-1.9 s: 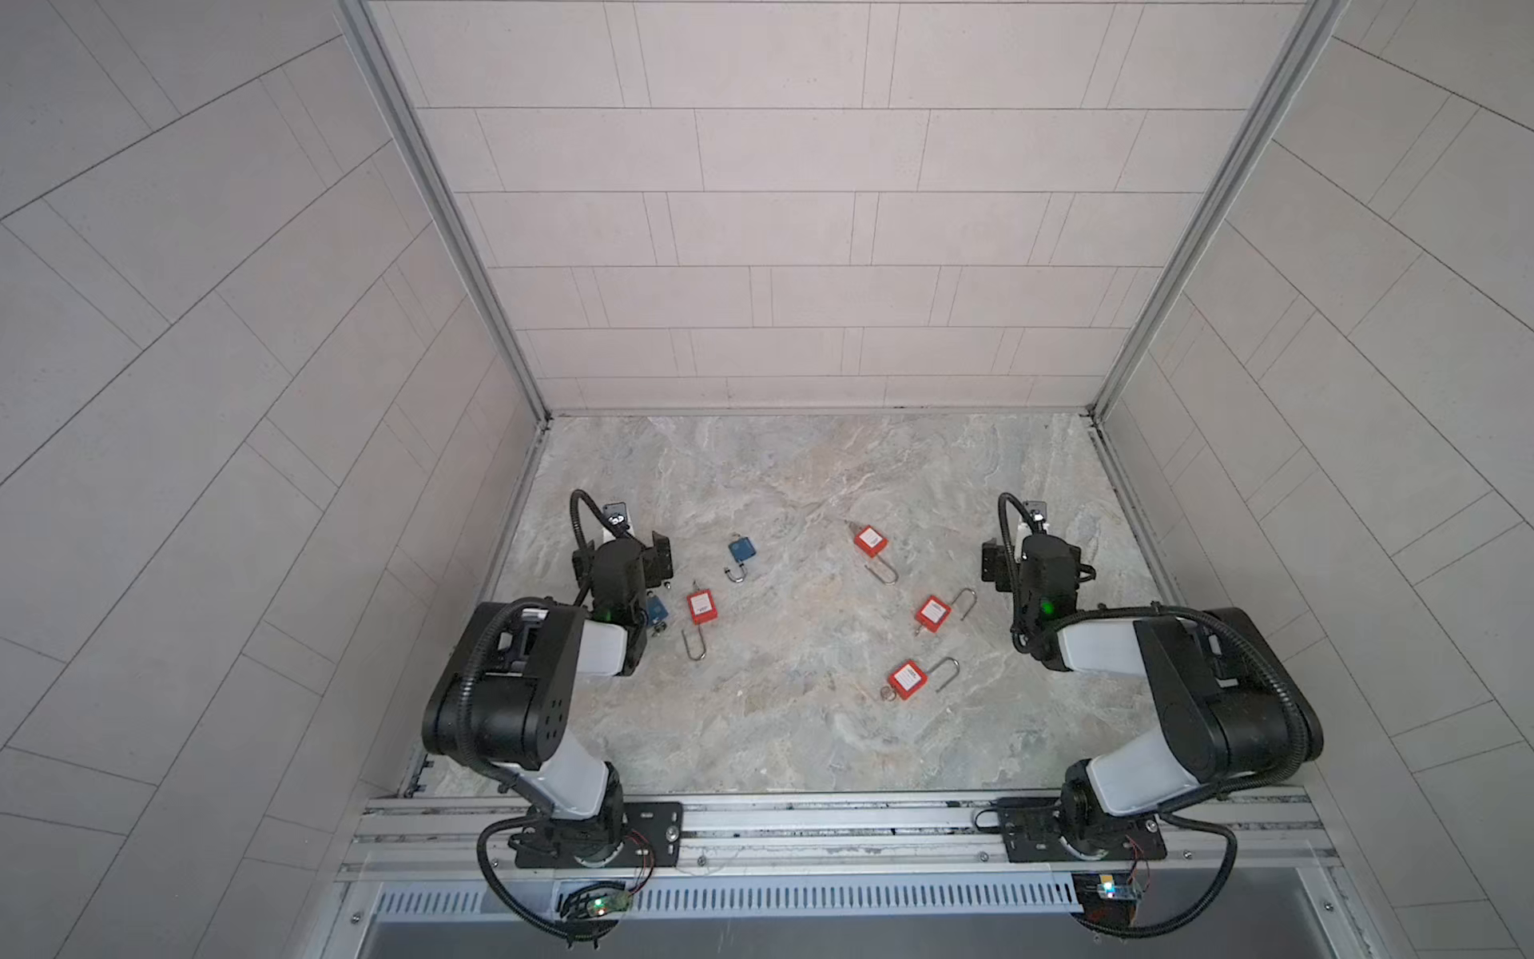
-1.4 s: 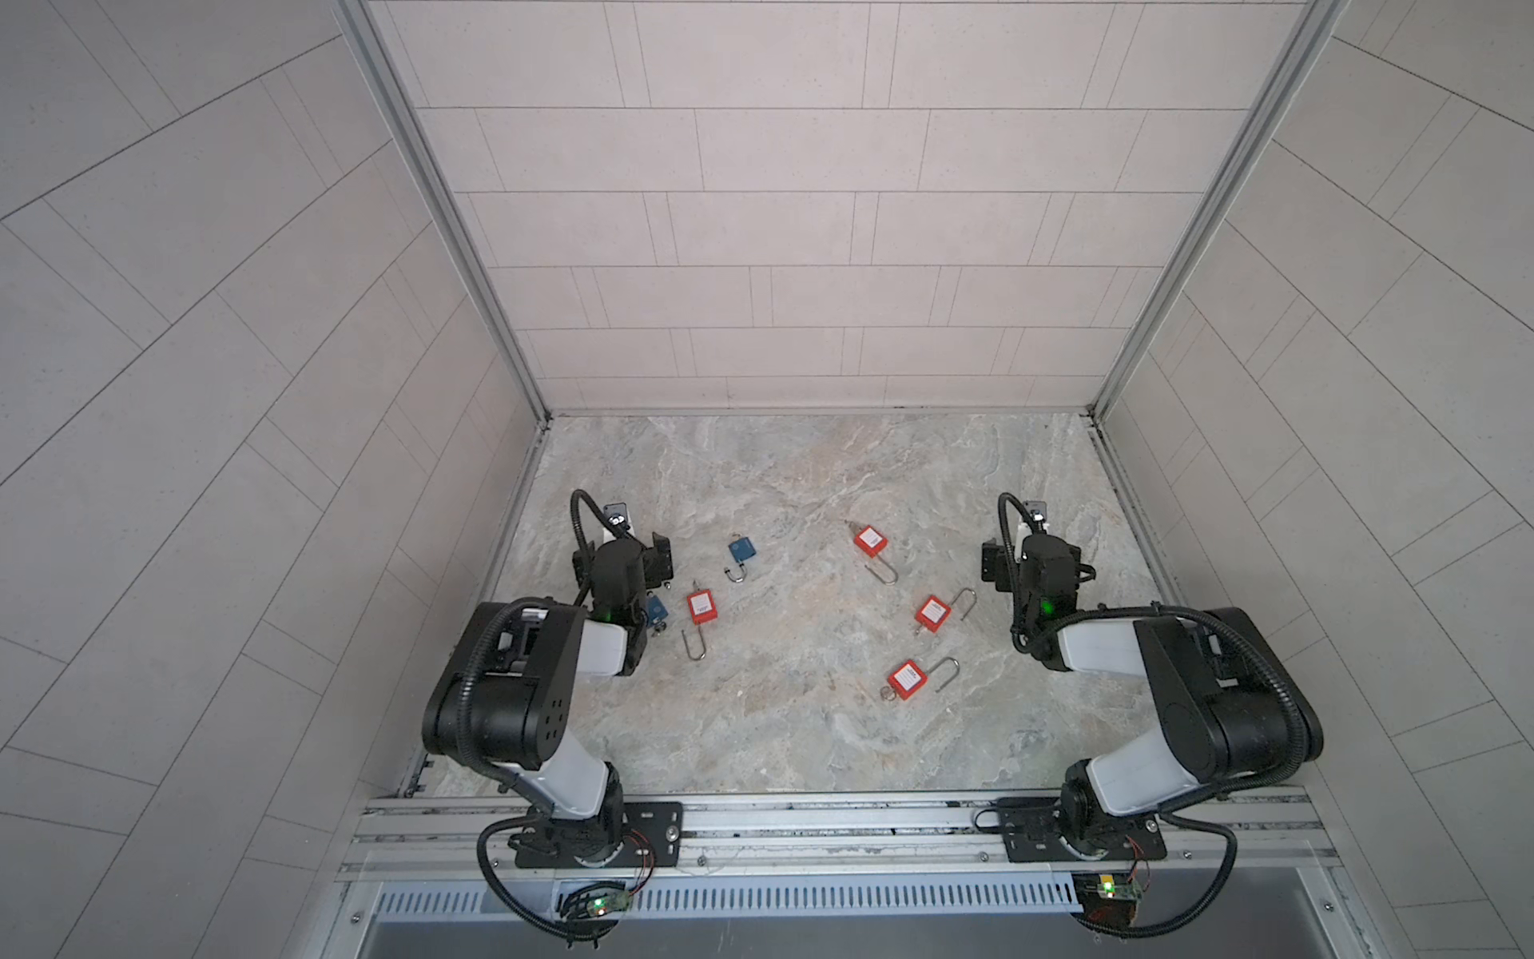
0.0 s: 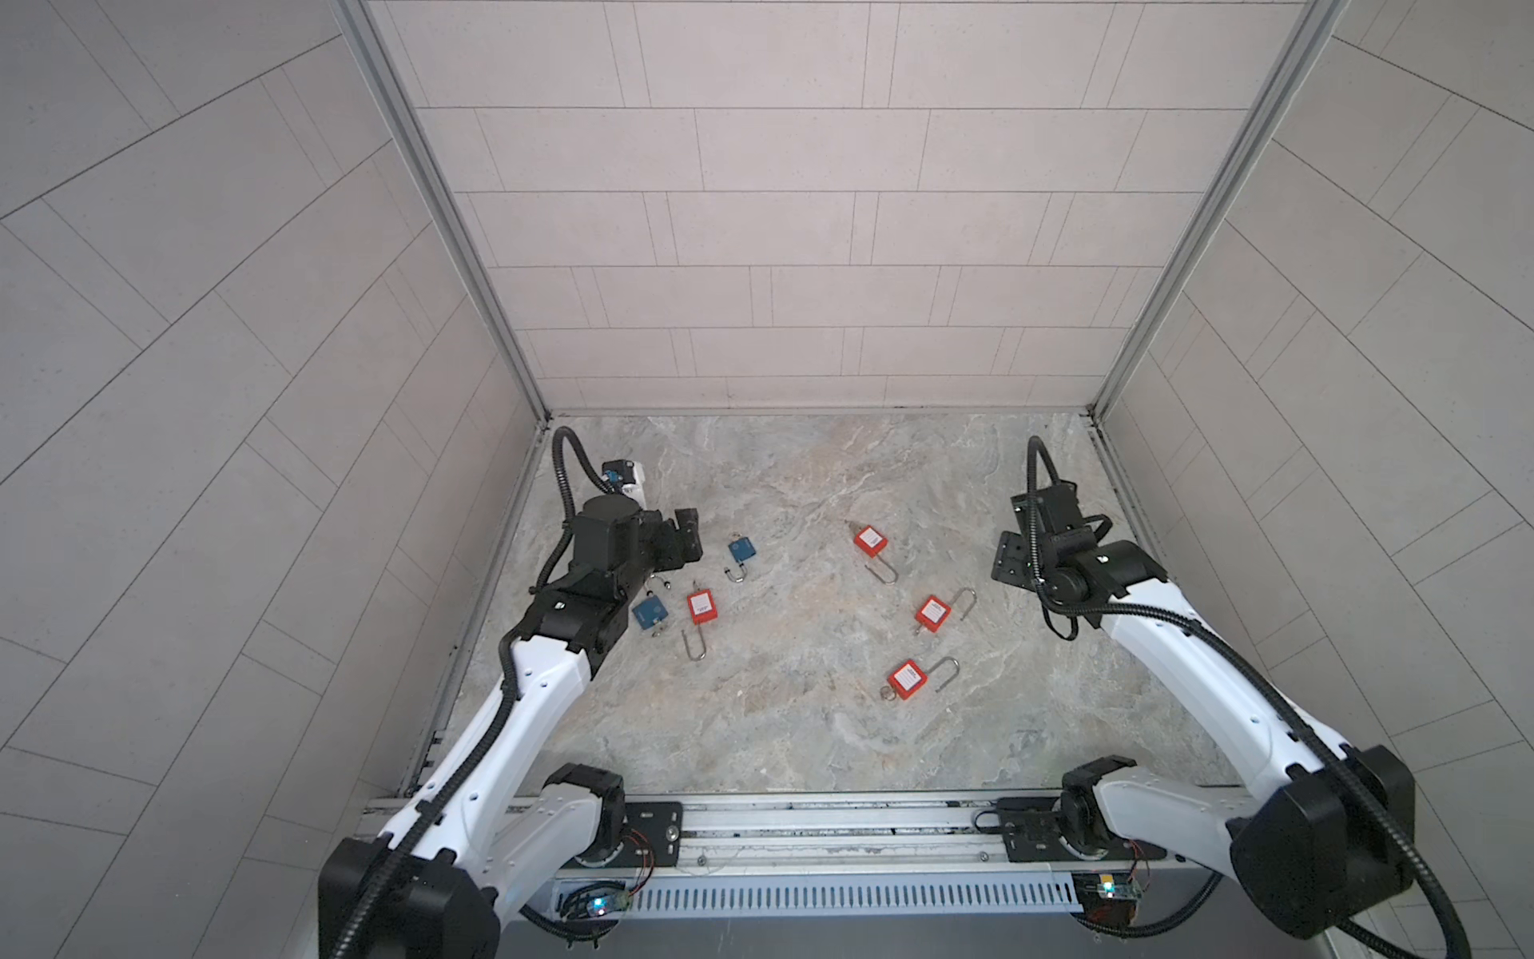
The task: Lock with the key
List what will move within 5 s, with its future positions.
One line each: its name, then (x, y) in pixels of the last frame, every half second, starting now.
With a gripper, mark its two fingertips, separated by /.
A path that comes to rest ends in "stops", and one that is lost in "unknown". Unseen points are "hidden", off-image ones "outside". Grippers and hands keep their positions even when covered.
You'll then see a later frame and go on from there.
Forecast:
red padlock: (942, 609) (942, 609) (942, 609) (942, 609) (942, 609) (942, 609) hidden (930, 520) (909, 549) (881, 573) (870, 578)
left gripper: (647, 515)/(690, 513) (667, 523)/(702, 529) (687, 531)/(714, 545) (707, 539)/(726, 561) (712, 538)/(729, 561) (715, 536)/(732, 560) (717, 525)/(735, 550) (731, 514)/(761, 524) (799, 517)/(823, 550) (832, 531)/(842, 562) (840, 548)/(844, 568)
right gripper: (1002, 547)/(1045, 547) (972, 566)/(1014, 573) (941, 585)/(983, 599) (911, 604)/(952, 626) (914, 606)/(950, 626) (918, 607)/(947, 625) (922, 579)/(946, 592) (923, 547)/(945, 535) (909, 571)/(927, 550) (885, 595)/(898, 572) (877, 600)/(889, 574)

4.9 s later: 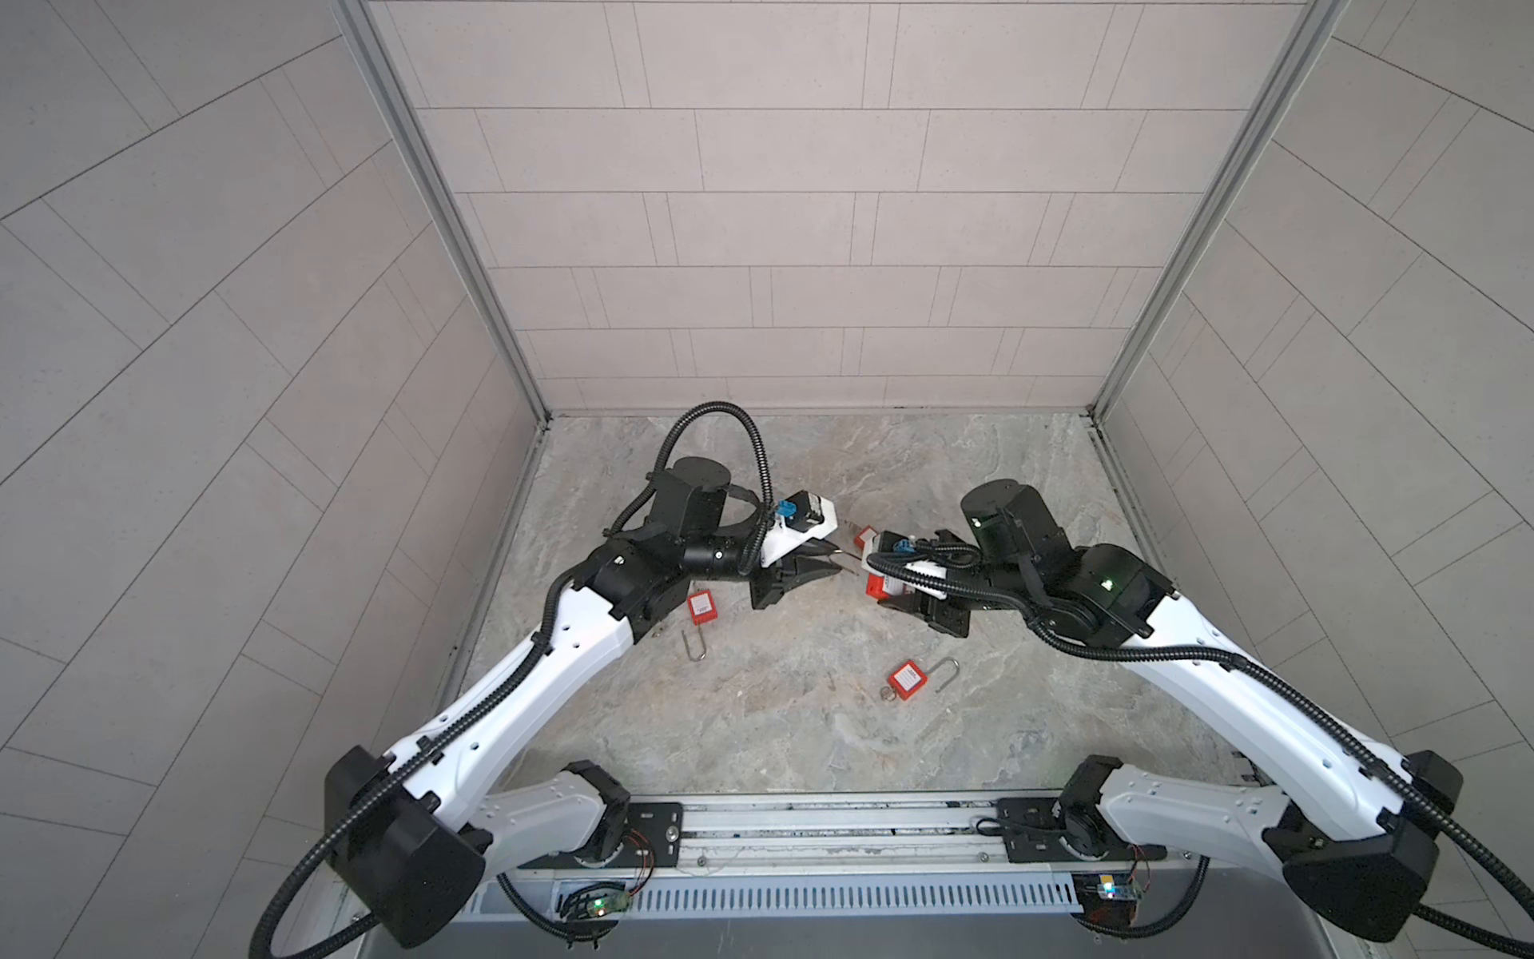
red padlock: (870, 578) (872, 579) (877, 575) (892, 568) (902, 570) (908, 575) (917, 584) (920, 585) (918, 581) stops
left gripper: (839, 547)/(844, 568) (843, 554)/(847, 567) (850, 557)/(851, 564) (862, 555)/(862, 563) (871, 558)/(871, 565) (880, 562)/(880, 569) (892, 569)/(892, 576) stops
right gripper: (877, 599)/(889, 575) (877, 604)/(889, 569) (886, 603)/(896, 557) (904, 594)/(911, 546) (908, 590)/(915, 554) (915, 595)/(922, 563) (924, 604)/(931, 572) (926, 605)/(933, 574) (923, 601)/(930, 571) stops

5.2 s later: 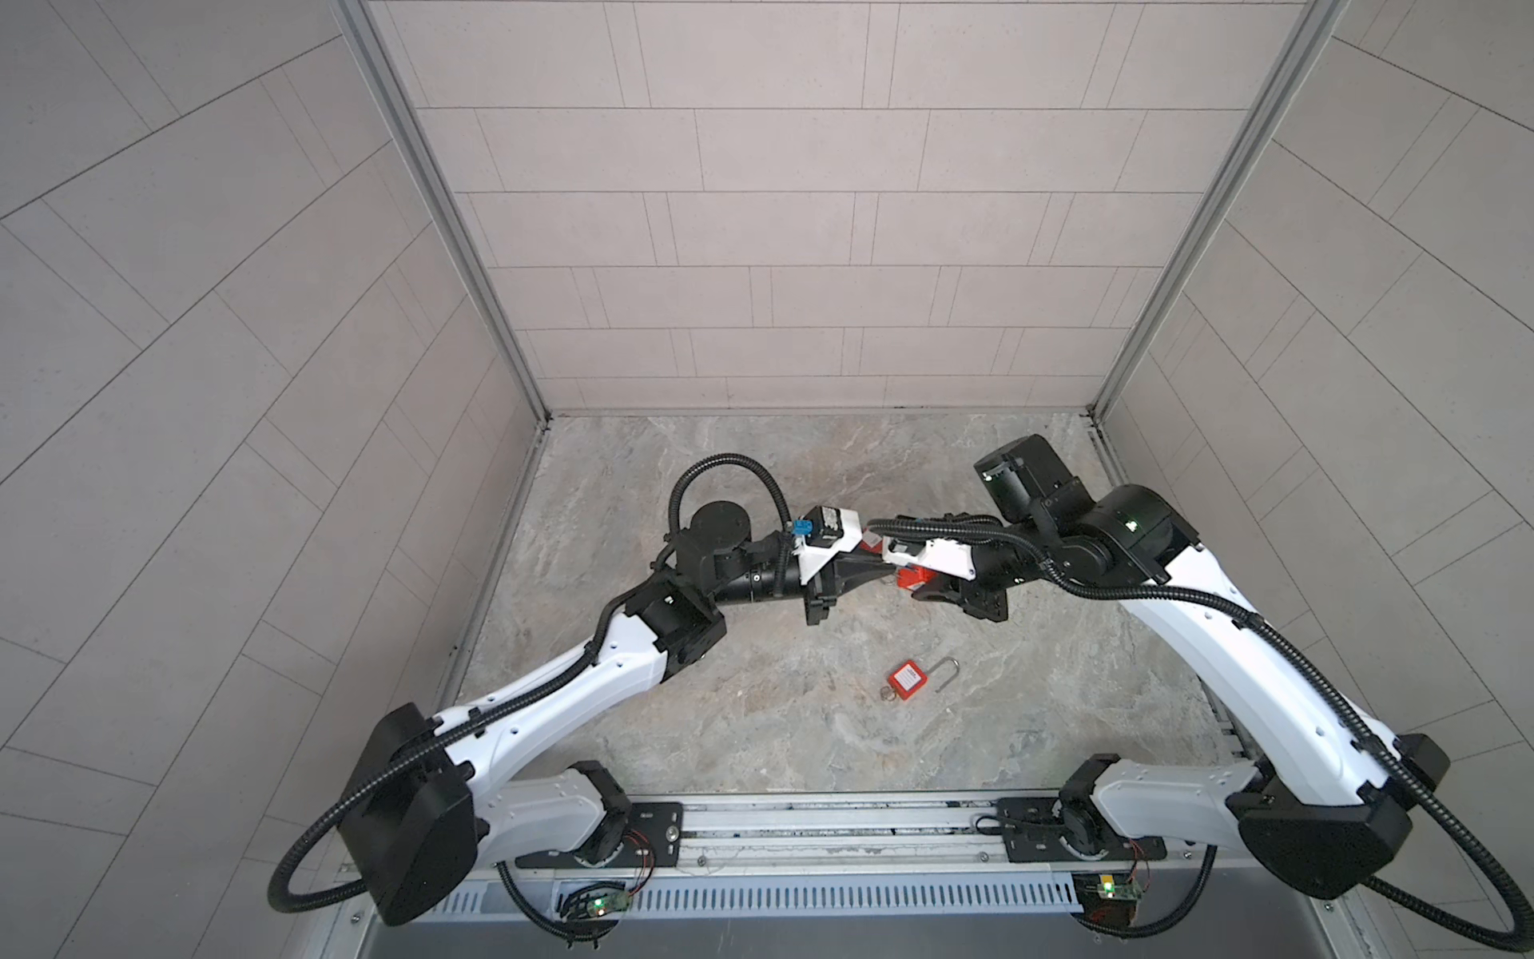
red padlock: (908, 573) (913, 569) (924, 573) (930, 573) (928, 573) (929, 578) (931, 586) (931, 597) (930, 601) (941, 600) (949, 602)
left gripper: (894, 563)/(894, 571) (898, 557)/(898, 564) (895, 558)/(895, 565) (899, 557)/(899, 564) (899, 558)/(899, 566) (895, 558)/(898, 575) (886, 557)/(892, 591) (896, 565)/(896, 601) (899, 576)/(899, 594) (903, 587)/(903, 598) (909, 590)/(909, 600)
right gripper: (911, 595)/(920, 563) (916, 594)/(927, 551) (932, 608)/(951, 551) (957, 594)/(973, 552) (934, 590)/(946, 556) (934, 594)/(948, 567) (941, 601)/(954, 576) (941, 611)/(953, 587) (940, 616)/(952, 592) (959, 622)/(965, 588) (959, 616)/(966, 590)

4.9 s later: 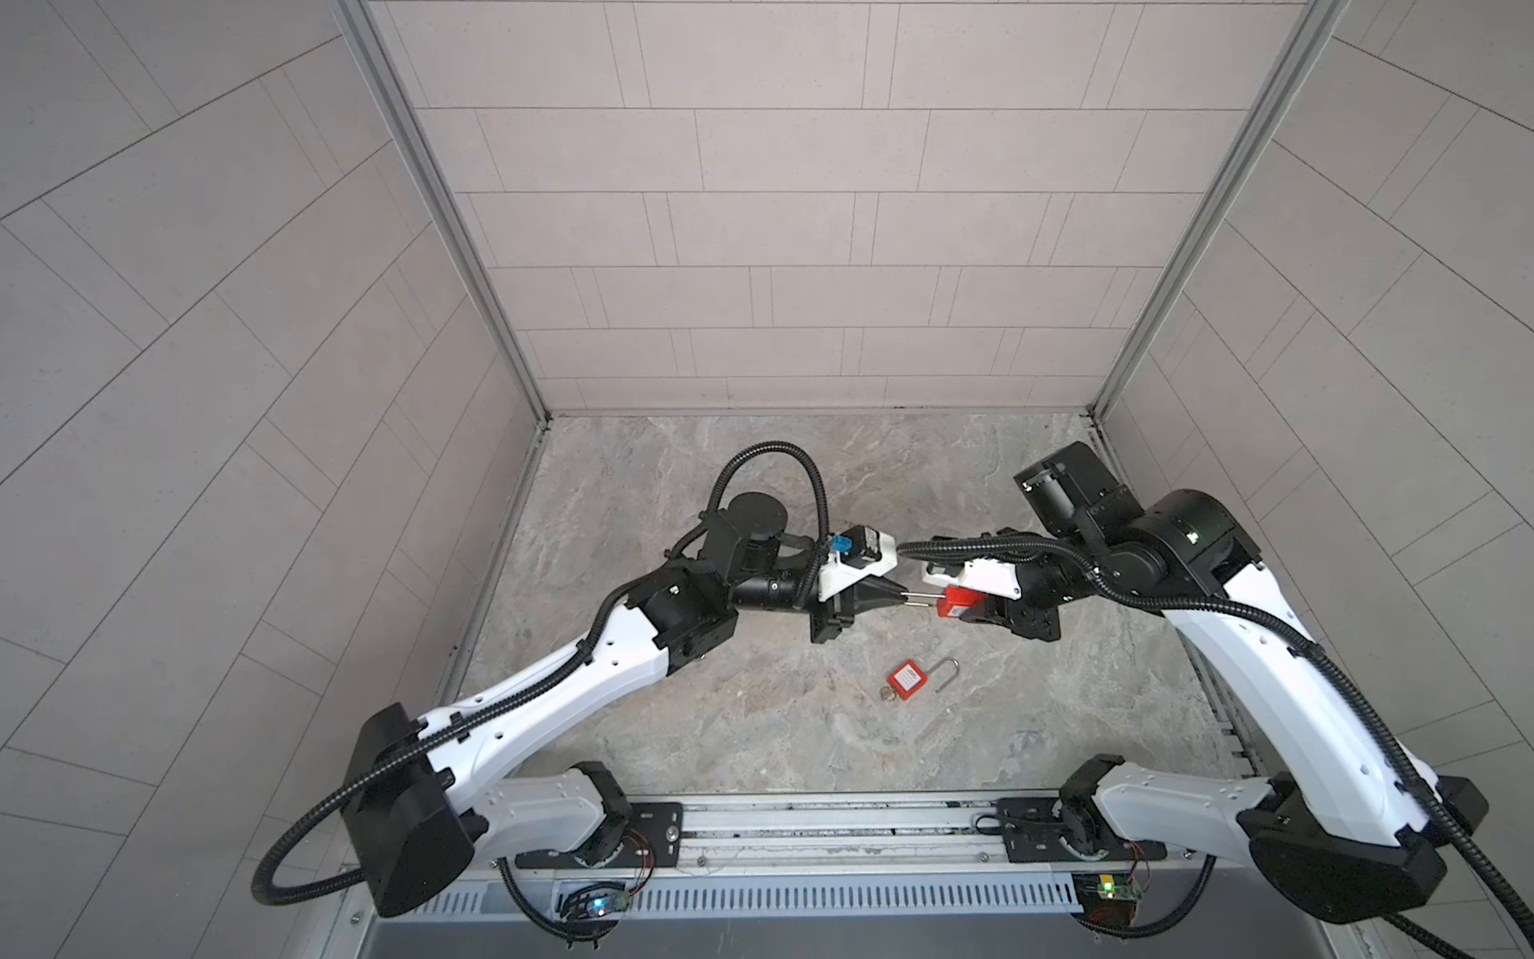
red padlock: (949, 602) (949, 602) (949, 602) (943, 604) (944, 611) (947, 611) (944, 609) (943, 609) (927, 607) (916, 600) (893, 593)
small metal key: hidden hidden hidden hidden hidden (988, 616) (985, 609) (983, 609) (967, 611) (957, 602) (941, 597)
left gripper: (908, 590)/(908, 599) (911, 591)/(911, 601) (913, 592)/(913, 602) (918, 597)/(918, 606) (923, 601)/(923, 611) (916, 602)/(916, 611) (913, 602)/(913, 611) (911, 602)/(911, 611) (895, 593)/(895, 605) (885, 588)/(885, 600) (862, 582)/(862, 593)

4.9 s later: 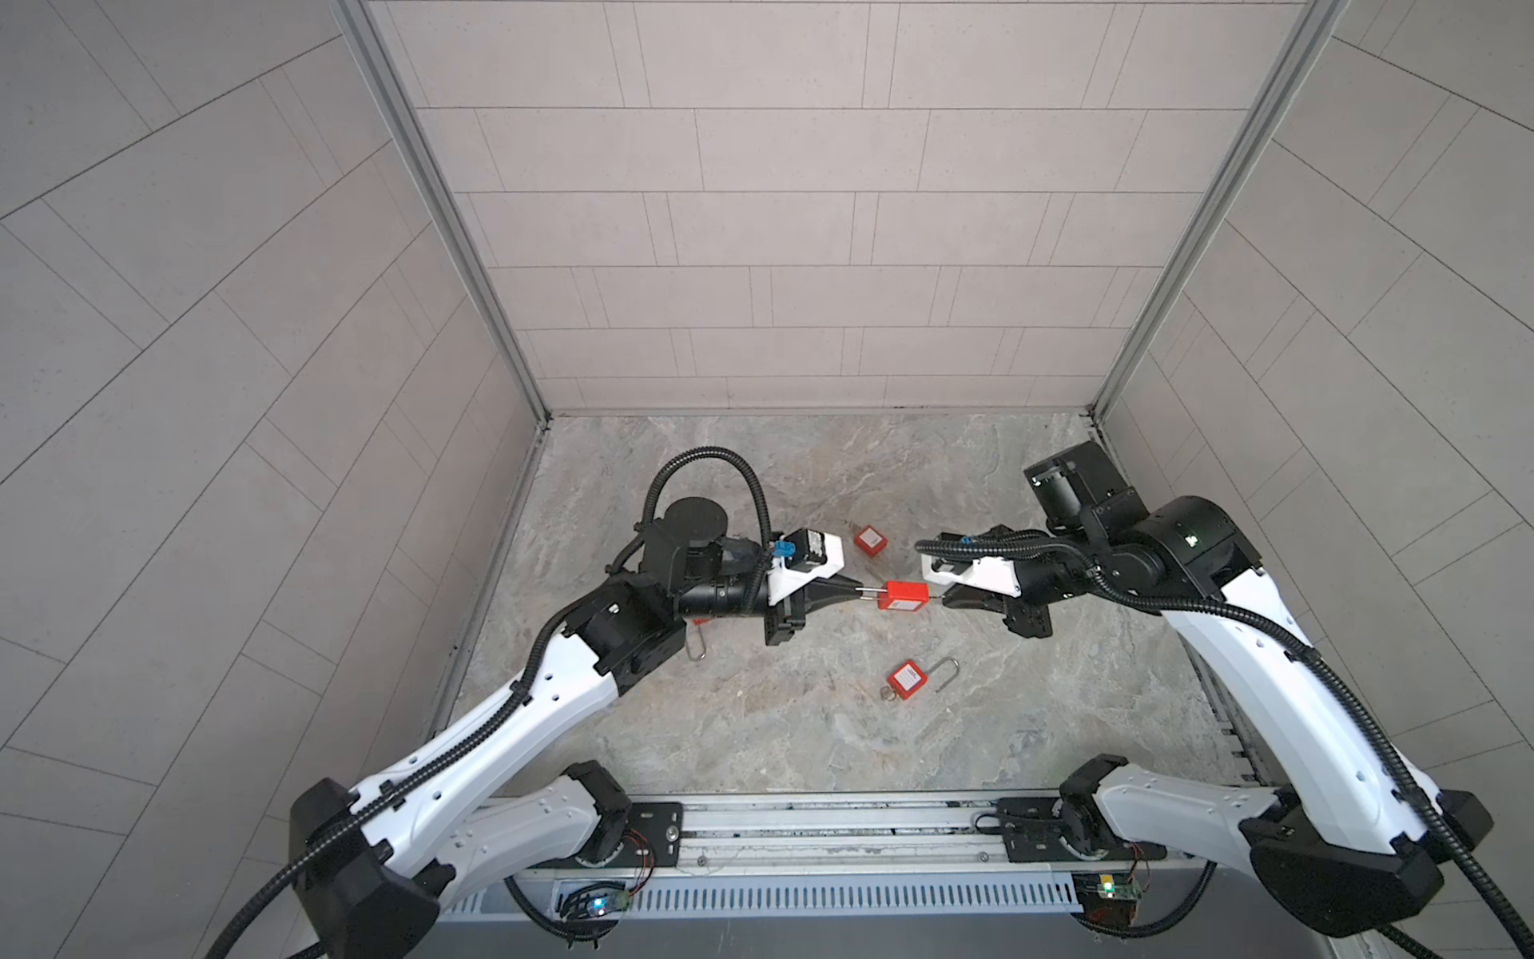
red padlock: (894, 595) (887, 583) (901, 563) (917, 574) (917, 595) (923, 616) (935, 635) stops
small metal key: (940, 597) (952, 597) (971, 575) (985, 571) (989, 582) (997, 595) (990, 595) hidden hidden hidden hidden
left gripper: (863, 583)/(863, 595) (858, 575)/(858, 585) (882, 549)/(878, 559) (908, 558)/(901, 563) (911, 578)/(904, 583) (920, 597)/(911, 602) (930, 609)/(918, 614) (946, 587)/(916, 594) (911, 529)/(887, 552) (846, 554)/(827, 590) (827, 559)/(805, 602)
right gripper: (942, 602)/(947, 595) (964, 602)/(966, 595) (979, 586)/(986, 579) (987, 586)/(996, 577) (989, 597)/(999, 589) (997, 609)/(1007, 602) (992, 611)/(1002, 602) (994, 614)/(1004, 606) (997, 618)/(1006, 611) (959, 602)/(968, 597) (944, 614)/(954, 611)

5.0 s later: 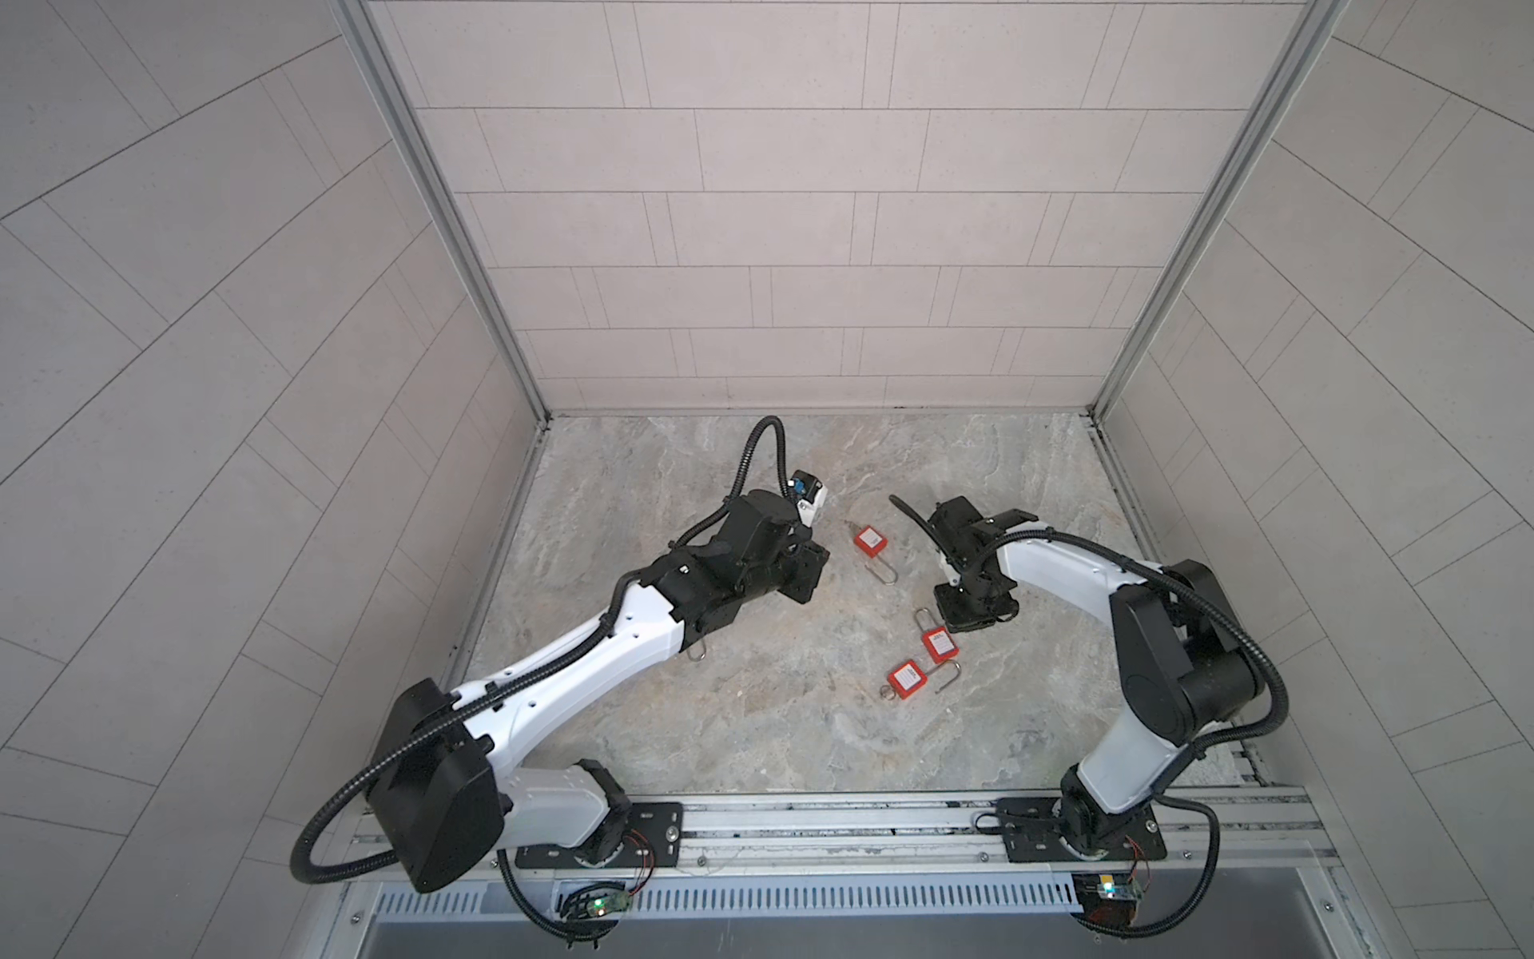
left gripper: (827, 559)/(805, 602) (820, 570)/(796, 617) (820, 575)/(790, 626) (820, 578)/(784, 631) (817, 578)/(779, 632) (807, 582)/(767, 641) (794, 589)/(753, 654) (784, 595)/(745, 661) (774, 602)/(736, 669) stops
right gripper: (944, 614)/(954, 611) (949, 620)/(961, 623) (937, 639)/(952, 637) (928, 648)/(947, 642) (924, 635)/(948, 626) (932, 659)/(957, 648) (940, 697)/(964, 684) (917, 679)/(945, 665) (894, 662)/(925, 645) (896, 669)/(941, 658) (893, 663)/(944, 674)

